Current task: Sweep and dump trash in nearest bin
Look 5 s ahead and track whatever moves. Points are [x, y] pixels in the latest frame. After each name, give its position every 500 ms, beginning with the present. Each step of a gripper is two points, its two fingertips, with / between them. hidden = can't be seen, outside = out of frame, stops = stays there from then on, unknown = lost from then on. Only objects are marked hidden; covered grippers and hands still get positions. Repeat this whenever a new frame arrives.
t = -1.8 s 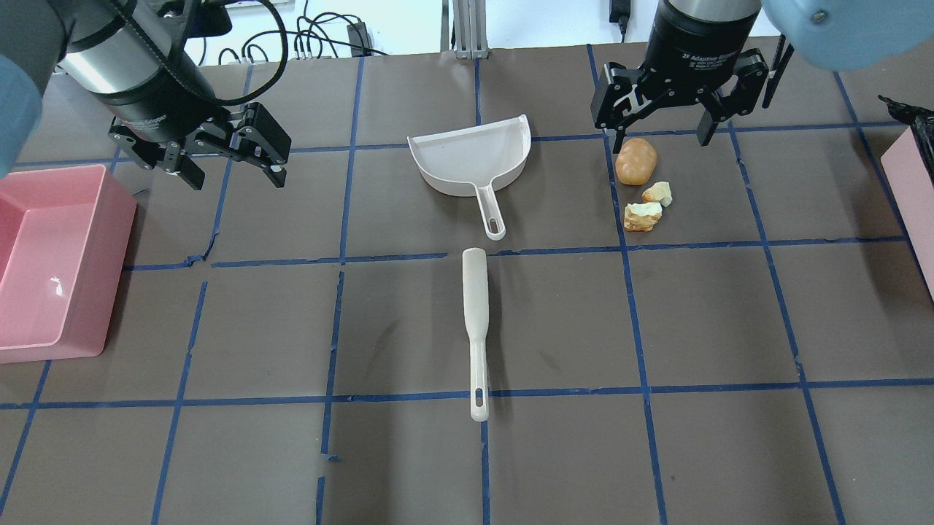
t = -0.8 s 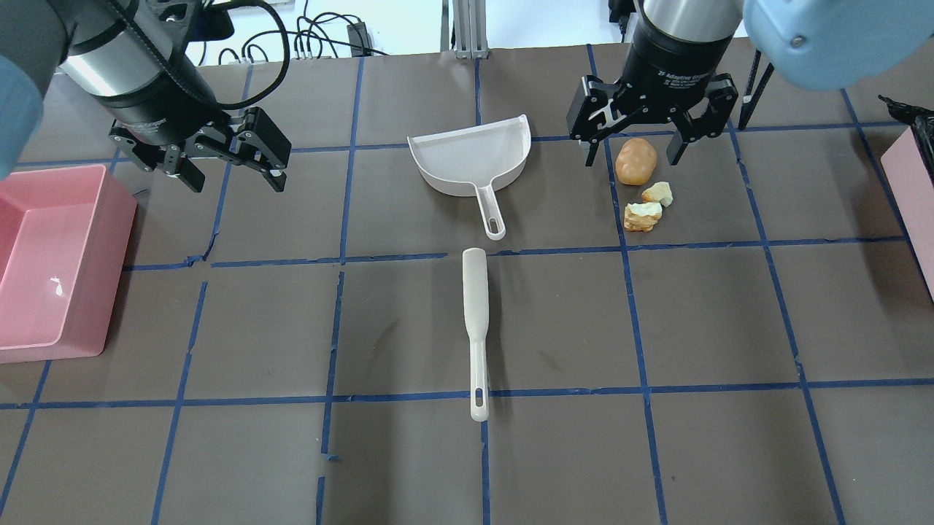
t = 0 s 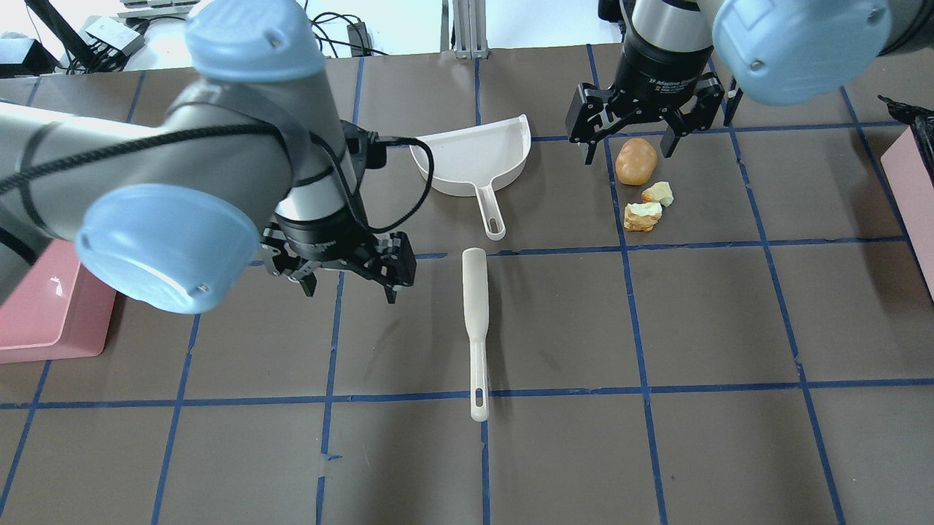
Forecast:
white hand brush: [476, 327] [476, 327] [476, 327] [476, 327] [476, 327] [476, 327] [476, 327] [476, 326] [470, 317] [418, 267] [362, 214]
robot's left gripper: [318, 290]/[392, 296] [415, 353]/[482, 357] [439, 366]/[499, 372] [447, 380]/[506, 386] [453, 386]/[509, 393] [461, 387]/[500, 391] [472, 388]/[490, 391] [472, 387]/[490, 389] [466, 381]/[484, 383] [435, 372]/[454, 374] [370, 310]/[390, 309]
robot's right gripper: [588, 160]/[660, 154] [580, 150]/[648, 141] [579, 147]/[643, 136] [574, 158]/[637, 146] [565, 162]/[626, 148] [564, 163]/[624, 149] [563, 164]/[624, 150] [563, 165]/[623, 151] [564, 175]/[623, 159] [561, 187]/[619, 172] [534, 196]/[591, 181]

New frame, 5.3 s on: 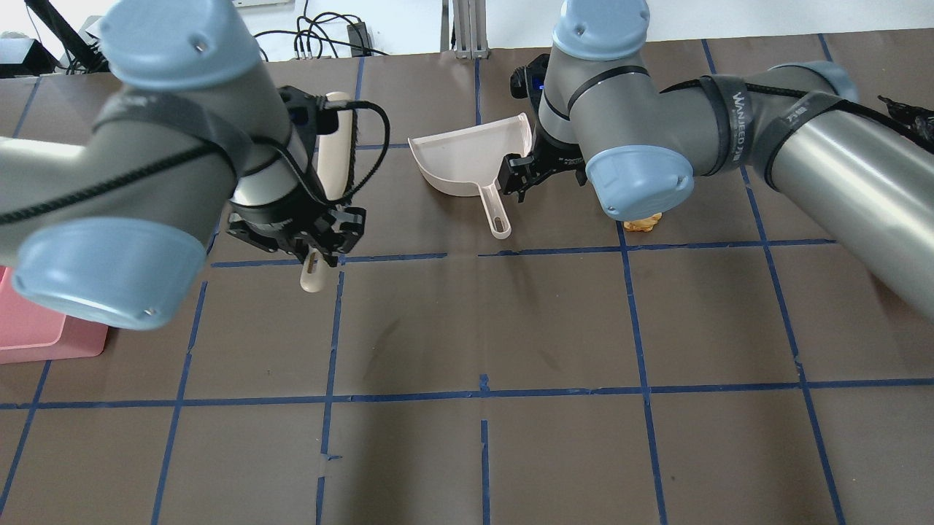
white hand brush: [330, 184] [263, 146] [260, 156] [260, 160] stops
robot's left gripper: [312, 258]/[333, 258] [231, 217]/[254, 217] [225, 229]/[247, 229] [227, 233]/[249, 233] stops
robot's right gripper: [519, 198]/[575, 183] [475, 213]/[528, 201] [470, 216]/[521, 205] [471, 226]/[522, 217] [474, 232]/[519, 225] [481, 230]/[517, 224] [481, 231]/[516, 224] [480, 231]/[512, 224] [482, 232]/[509, 226] [489, 228]/[506, 224] [490, 220]/[508, 216]

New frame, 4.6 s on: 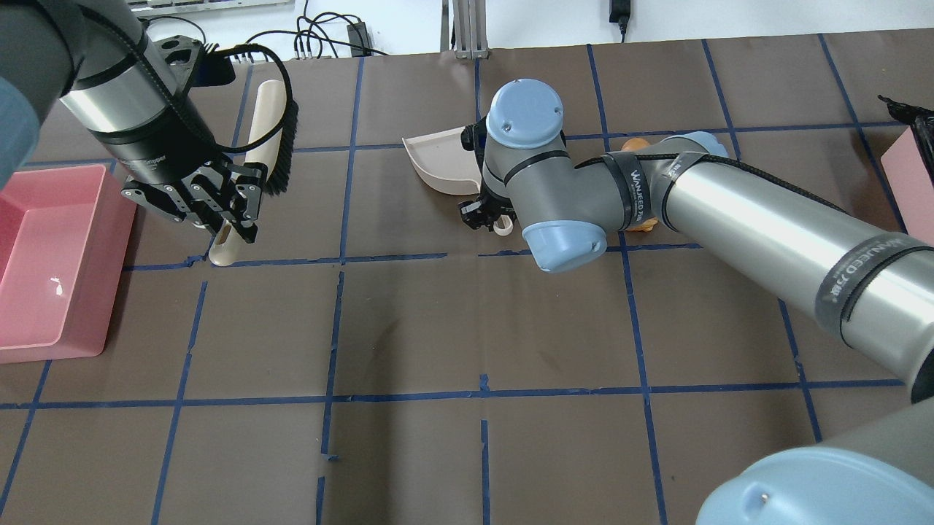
white hand brush: [261, 162] [258, 166] [255, 171] [255, 171] [254, 169] [254, 171] [254, 173] [254, 174] [252, 174] [258, 174] [316, 180]
white dustpan: [470, 162] [475, 146] [483, 130] [540, 106] [640, 99] [716, 112] [755, 143] [766, 179] [762, 181] [748, 181] [743, 183]
robot's right gripper: [489, 227]/[507, 223] [491, 217]/[508, 213] [519, 190]/[537, 184] [595, 162]/[613, 154] [716, 146]/[733, 135] [837, 147]/[848, 132] [885, 158]/[886, 141] [895, 164]/[889, 147] [883, 163]/[877, 147] [864, 170]/[858, 154] [856, 171]/[850, 156]

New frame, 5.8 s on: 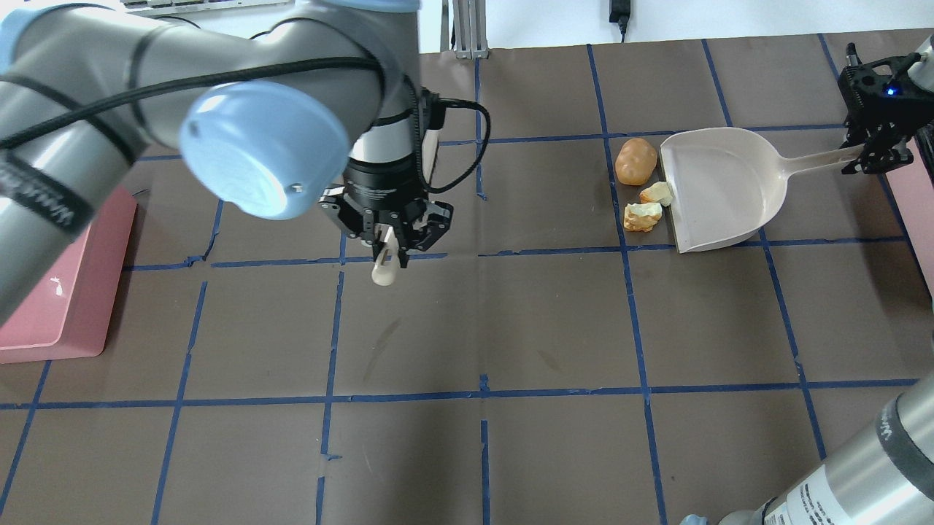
white hand brush: [413, 190] [552, 187] [590, 210] [599, 225] [607, 232] [616, 233] [620, 231] [625, 229] stops
robot's left gripper: [383, 256]/[404, 260] [515, 245]/[534, 249] [580, 268]/[597, 270] [611, 277]/[627, 274] [625, 280]/[640, 276] [642, 282]/[656, 276] [648, 283]/[662, 277] [657, 273]/[671, 267] stops

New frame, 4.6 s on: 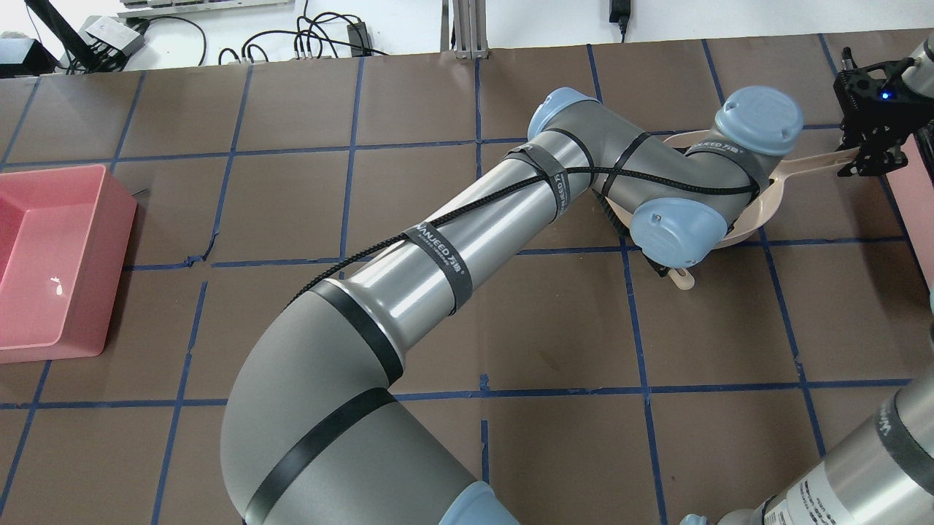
white hand brush: [630, 225] [630, 225] [627, 229] [626, 232] [630, 231] [649, 225] [676, 219] [688, 218] [695, 219] [702, 221] [709, 223]
brown potato: hidden hidden hidden hidden hidden hidden [658, 153] [675, 152] [696, 152] [717, 152] [732, 156]
robot's left gripper: [659, 270]/[673, 264] [659, 271]/[673, 265] [660, 275]/[674, 269] [658, 279]/[671, 273] [661, 278]/[675, 272] [666, 278]/[681, 274] [672, 274]/[689, 272] [672, 273]/[689, 274] [668, 276]/[684, 280] [663, 273]/[678, 280] [660, 270]/[672, 281]

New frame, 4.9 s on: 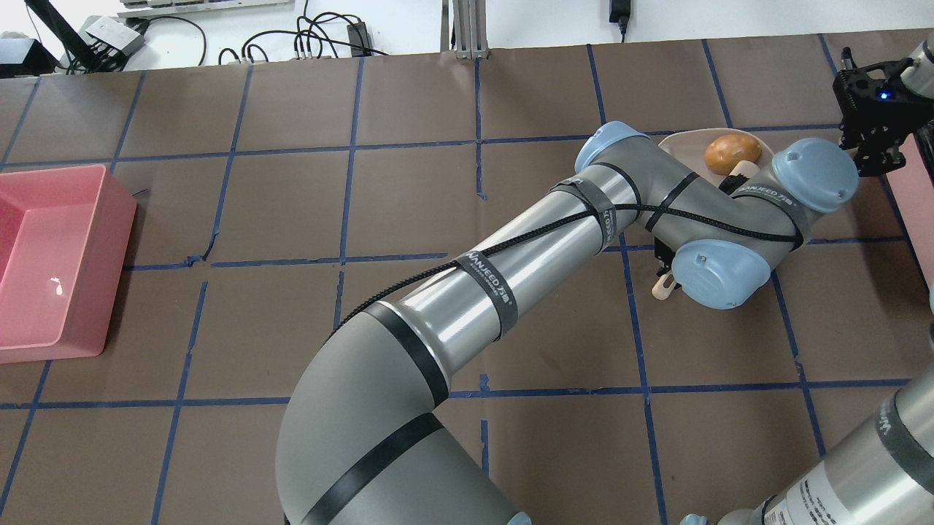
white hand brush: [709, 223] [707, 222] [702, 214] [684, 185] hidden hidden [512, 281] [497, 307] [483, 332] stops
white dustpan: [731, 187] [726, 184] [724, 184] [722, 181] [737, 166] [775, 142] [807, 125] hidden hidden hidden hidden
brown potato: [733, 155] [730, 160] [728, 160] hidden [754, 143] [790, 128] [826, 112] hidden hidden hidden hidden
larger crusty bread piece: hidden hidden hidden hidden [731, 193] [759, 177] [787, 160] hidden hidden hidden hidden
smaller pale bread piece: hidden hidden hidden [744, 206] [756, 191] [793, 170] [825, 156] hidden hidden hidden hidden
robot's left gripper: [660, 271]/[673, 281] [660, 266]/[672, 277] [651, 259]/[664, 271] [632, 227]/[647, 239] [566, 204]/[584, 214] [504, 267]/[523, 274] [481, 365]/[500, 369] [465, 406]/[485, 408] stops
robot's right gripper: [840, 178]/[834, 162] [833, 178]/[827, 162] [828, 179]/[823, 163] [830, 178]/[826, 163] [842, 173]/[839, 158] [889, 164]/[889, 147] outside outside outside outside outside

